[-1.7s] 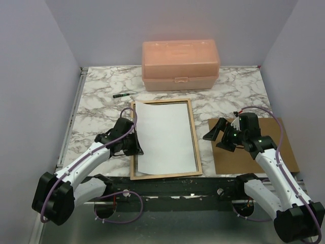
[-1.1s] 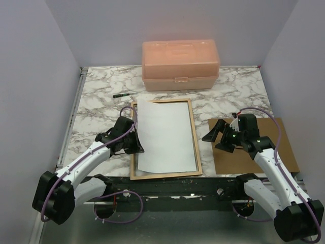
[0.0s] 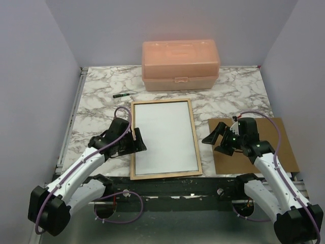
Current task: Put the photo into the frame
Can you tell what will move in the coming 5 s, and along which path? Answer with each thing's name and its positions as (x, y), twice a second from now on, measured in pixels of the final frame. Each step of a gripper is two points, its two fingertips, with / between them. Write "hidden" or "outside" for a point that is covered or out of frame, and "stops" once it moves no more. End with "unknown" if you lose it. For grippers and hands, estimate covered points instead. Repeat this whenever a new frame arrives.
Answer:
robot's left gripper: (133, 151)/(146, 148) (134, 143)/(149, 141) (144, 141)/(154, 140) (146, 144)/(156, 141) (160, 150)/(172, 146) (196, 150)/(209, 148) (206, 157)/(216, 154) (209, 156)/(217, 153) (213, 153)/(221, 151) (215, 151)/(222, 149) (227, 142)/(234, 140)
robot's right gripper: (203, 141)/(215, 148) (201, 145)/(212, 154) (190, 149)/(201, 157) (182, 147)/(195, 154) (198, 126)/(211, 133) (216, 122)/(230, 129) (230, 116)/(243, 125) stops

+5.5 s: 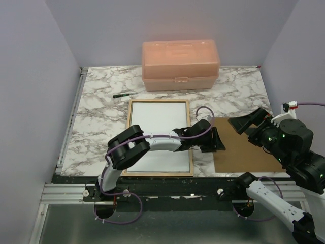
brown backing board: (251, 144) (252, 144) (255, 143) (260, 140) (258, 140) (251, 138) (213, 128) (190, 130) (184, 133) stops
robot's left gripper: (216, 149)/(224, 147) (212, 148)/(221, 146) (213, 148)/(222, 146) (227, 135)/(236, 135) (231, 143)/(233, 142) (221, 143)/(221, 143) (189, 138)/(189, 138) (167, 144)/(167, 144) (154, 156)/(161, 150) (145, 153)/(158, 146) (136, 146)/(150, 142)
robot's right gripper: (230, 118)/(244, 128) (228, 120)/(242, 129) (228, 120)/(242, 129) (230, 119)/(244, 128) (231, 119)/(244, 128) (229, 120)/(243, 129) (213, 123)/(226, 131) (197, 138)/(208, 146) (192, 151)/(201, 160) (191, 155)/(200, 165) (193, 150)/(200, 161)

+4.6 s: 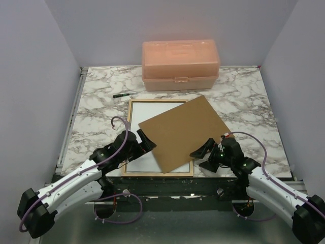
brown backing board: (185, 133) (185, 133) (185, 133) (185, 130) (186, 127) (188, 114) (192, 108) (199, 115) (194, 119) (179, 122) (169, 118)
robot's left gripper: (142, 152)/(155, 145) (137, 145)/(150, 142) (148, 142)/(160, 143) (153, 142)/(162, 147) (151, 140)/(162, 147) (149, 140)/(161, 147) (147, 143)/(159, 150) (150, 145)/(162, 150) (153, 143)/(165, 147) (156, 134)/(170, 138) (155, 127)/(169, 130)
robot's right gripper: (191, 154)/(200, 164) (194, 149)/(200, 160) (196, 146)/(201, 154) (198, 146)/(198, 147) (200, 137)/(200, 137) (200, 120)/(201, 120) (208, 106)/(209, 106) (217, 116)/(218, 116) (209, 113)/(209, 113) (186, 110)/(197, 111) (171, 99)/(181, 102)

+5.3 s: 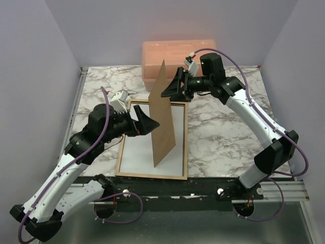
white photo sheet: (154, 139) (154, 139) (154, 139) (154, 139) (154, 139) (154, 139) (154, 139) (162, 138) (172, 137) stops
wooden picture frame: (154, 139) (154, 139) (154, 139) (154, 139) (154, 139) (154, 139) (154, 139) (162, 138) (172, 137) stops
brown backing board: (162, 116) (153, 117) (143, 118) (136, 121) (136, 121) (141, 119) (146, 118) (148, 119) (149, 122) (151, 126) (158, 126)
robot's left gripper: (144, 125)/(159, 123) (137, 125)/(148, 119) (132, 118)/(143, 113) (125, 114)/(136, 110) (125, 116)/(127, 116) (126, 119)/(126, 118) (129, 120)/(129, 120) (131, 121)/(131, 121) (132, 124)/(132, 123) (133, 127)/(133, 127) (137, 127)/(137, 127)
robot's right gripper: (161, 96)/(169, 100) (148, 100)/(152, 105) (142, 103)/(145, 109) (148, 110)/(155, 114) (165, 125)/(176, 128) (185, 140)/(199, 143) (185, 144)/(193, 146) (189, 143)/(192, 143) (202, 140)/(211, 141) (193, 130)/(209, 133) (189, 129)/(195, 135)

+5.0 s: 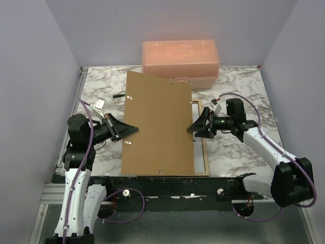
brown backing board: (158, 126) (162, 125) (163, 124) (164, 125) (165, 129) (169, 132) (172, 134) (174, 136) (175, 138) (175, 138) (176, 140)
robot's left gripper: (137, 127)/(137, 127) (139, 126)/(139, 126) (138, 126)/(139, 126) (137, 130)/(140, 126) (124, 127)/(135, 122) (114, 133)/(127, 127) (128, 145)/(137, 140) (136, 145)/(144, 141) (129, 141)/(140, 136) (131, 147)/(140, 143) (138, 144)/(144, 141)
robot's right gripper: (189, 129)/(195, 135) (190, 123)/(189, 126) (192, 121)/(192, 121) (190, 122)/(190, 122) (190, 124)/(190, 124) (191, 127)/(191, 128) (193, 129)/(193, 129) (195, 131)/(195, 131) (195, 133)/(195, 133) stops

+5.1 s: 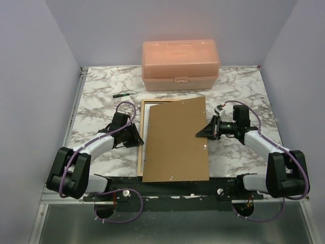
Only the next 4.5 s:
brown backing board: (177, 140) (177, 139) (178, 136) (178, 134) (180, 134) (180, 133) (180, 133) (177, 117) (175, 110) (176, 112)
robot's left gripper: (139, 144)/(143, 142) (140, 145)/(143, 145) (132, 149)/(142, 147) (135, 143)/(144, 140) (141, 135)/(145, 135) (138, 131)/(148, 130) (135, 139)/(143, 136) (129, 128)/(138, 125) (123, 120)/(132, 118) (123, 124)/(134, 123)
robot's right gripper: (197, 135)/(197, 135) (197, 133)/(197, 133) (197, 129)/(197, 129) (197, 126)/(197, 126) (199, 127)/(199, 127) (199, 127)/(199, 127) (198, 127)/(198, 127) (200, 113)/(200, 114) (203, 111)/(203, 111) (203, 111)/(203, 111)

